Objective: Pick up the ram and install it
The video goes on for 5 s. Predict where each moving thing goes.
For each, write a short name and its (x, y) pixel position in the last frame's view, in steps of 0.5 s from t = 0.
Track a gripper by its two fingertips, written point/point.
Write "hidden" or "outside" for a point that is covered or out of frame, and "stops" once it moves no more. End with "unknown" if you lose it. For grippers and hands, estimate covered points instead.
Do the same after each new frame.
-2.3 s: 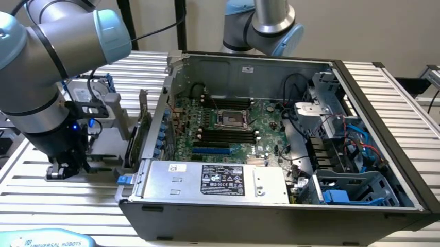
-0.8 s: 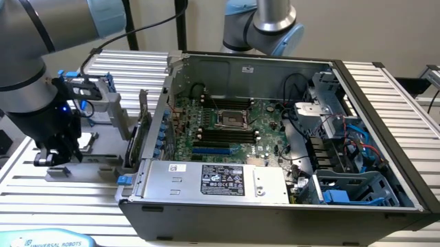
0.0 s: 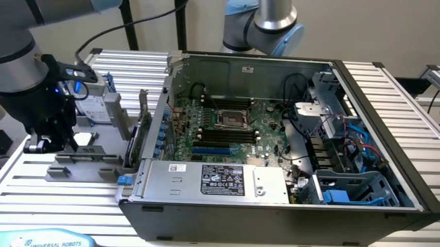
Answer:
green RAM stick: (67, 150) (71, 142) (74, 135) (77, 127) (83, 119) (91, 111) (105, 108) (119, 107) (133, 107) (147, 107) (161, 108)
gripper: (72, 149)/(71, 151) (71, 142)/(71, 143) (74, 134)/(73, 136) (79, 126)/(79, 128) (88, 118)/(87, 119) (98, 110)/(98, 112) (112, 106)/(111, 108) (126, 105)/(125, 107) (140, 106)/(140, 107) (154, 106)/(154, 107) (167, 106)/(167, 108)

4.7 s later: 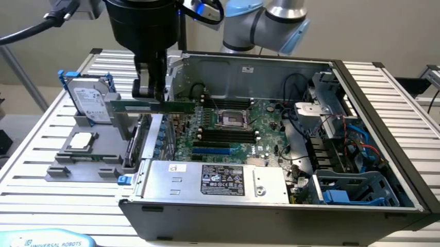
green RAM stick: (153, 107) (167, 108) (181, 109) (195, 110) (208, 110) (214, 107) (218, 105) (222, 102) (226, 103) (230, 104) (232, 104)
gripper: (159, 106)/(159, 107) (173, 107)/(173, 108) (187, 109)/(186, 110) (200, 110)/(200, 111) (212, 110)/(213, 111) (219, 107)/(220, 109) (223, 104)/(223, 105) (226, 101)/(226, 103) (230, 102)/(230, 103) (234, 104)/(234, 105) (234, 104)/(235, 106)

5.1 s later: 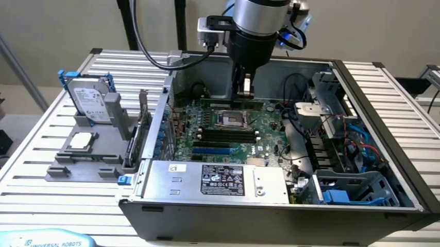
green RAM stick: (232, 104) (232, 104) (232, 104) (232, 104) (231, 104) (231, 104) (231, 105) (231, 108) (230, 110) (230, 113) (230, 116)
gripper: (234, 104)/(235, 105) (234, 104)/(235, 105) (234, 104)/(235, 105) (234, 104)/(235, 105) (234, 103)/(234, 105) (234, 104)/(234, 105) (233, 104)/(233, 106) (233, 107)/(233, 108) (233, 110)/(233, 111) (233, 113)/(233, 114) (232, 116)/(232, 117)

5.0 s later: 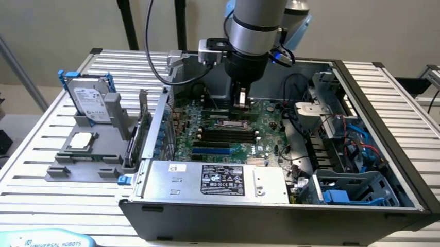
green RAM stick: (230, 116) (230, 120) (230, 124) (230, 128) (230, 129) stops
gripper: (232, 116)/(232, 117) (232, 120)/(232, 121) (232, 124)/(232, 125) (232, 127)/(232, 128) (233, 129)/(233, 130) (233, 131)/(233, 132) stops

